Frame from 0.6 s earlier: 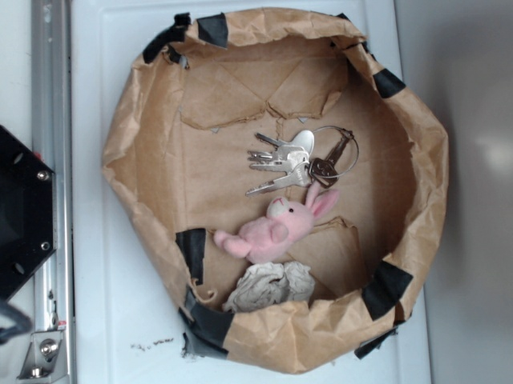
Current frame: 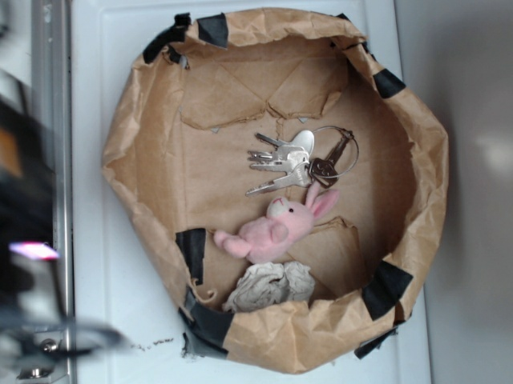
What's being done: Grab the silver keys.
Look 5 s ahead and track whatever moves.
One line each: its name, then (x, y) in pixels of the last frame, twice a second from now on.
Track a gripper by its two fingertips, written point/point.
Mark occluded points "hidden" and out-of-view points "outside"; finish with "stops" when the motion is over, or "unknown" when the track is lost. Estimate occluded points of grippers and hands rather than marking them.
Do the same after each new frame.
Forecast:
black robot gripper: outside outside outside (269, 152)/(265, 219) (277, 148)/(270, 214) (287, 143)/(276, 207) (297, 141)/(281, 199) (306, 138)/(285, 192) (307, 143)/(290, 183) (305, 150)/(295, 175) (299, 155)/(293, 168)

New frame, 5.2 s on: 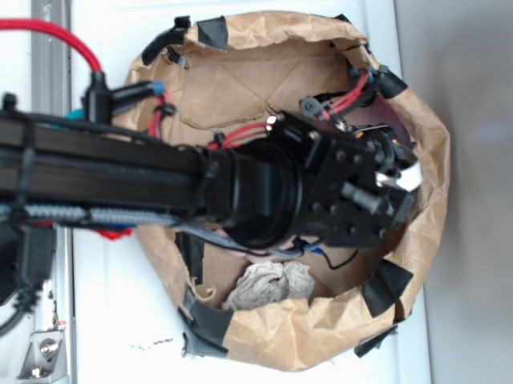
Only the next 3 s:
pink plush bunny: (277, 226) (267, 232) (256, 238) (245, 244) stops
black robot gripper: (293, 156)/(289, 167) (273, 149)/(269, 160) (252, 142)/(250, 154) (231, 136)/(231, 147) (246, 138)/(246, 149) (271, 143)/(271, 154) (295, 147)/(295, 158)

